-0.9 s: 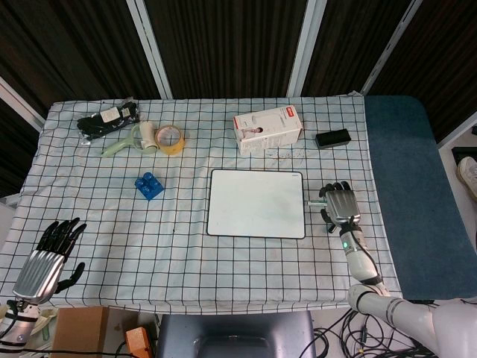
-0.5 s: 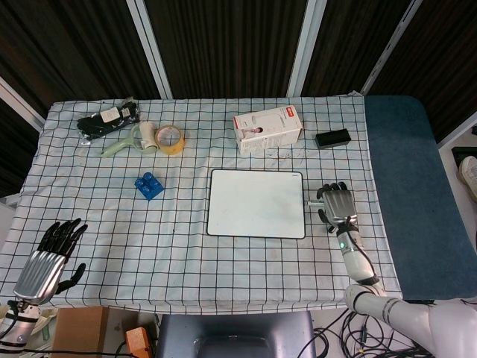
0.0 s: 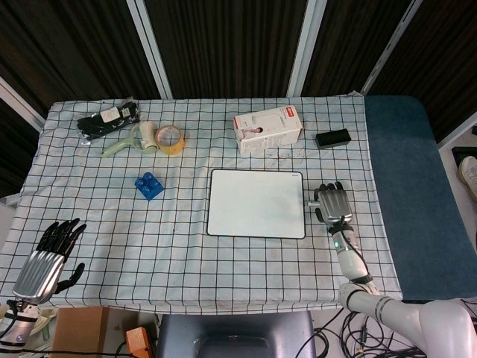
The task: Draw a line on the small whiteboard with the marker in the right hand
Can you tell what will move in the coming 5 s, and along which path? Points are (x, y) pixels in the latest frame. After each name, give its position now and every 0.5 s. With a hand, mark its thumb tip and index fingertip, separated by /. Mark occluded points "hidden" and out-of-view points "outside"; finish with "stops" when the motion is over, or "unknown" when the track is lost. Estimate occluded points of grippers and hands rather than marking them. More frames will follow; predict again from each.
teal and white marker: (329, 204) (330, 205) (331, 205) (332, 205) (317, 203) (283, 197) (258, 194) (255, 195) (264, 201) (277, 213) (277, 198)
right robot hand: (317, 208)/(316, 199) (317, 208)/(315, 200) (318, 208)/(316, 202) (318, 207)/(317, 202) (305, 201)/(305, 196) (276, 192)/(278, 187) (253, 190)/(254, 185) (250, 191)/(252, 186) (258, 198)/(260, 193) (271, 211)/(273, 205) (269, 194)/(271, 189)

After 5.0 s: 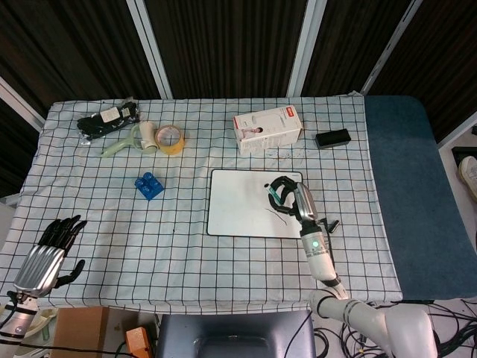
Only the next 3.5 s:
teal and white marker: (277, 198) (269, 203) (271, 202) (278, 197) (296, 189) (329, 197) (346, 209) (340, 204)
right robot hand: (269, 194)/(271, 189) (262, 198)/(264, 194) (265, 198)/(267, 193) (272, 194)/(274, 188) (287, 187)/(289, 180) (317, 200)/(315, 190) (333, 215)/(331, 207) (331, 216)/(320, 188)

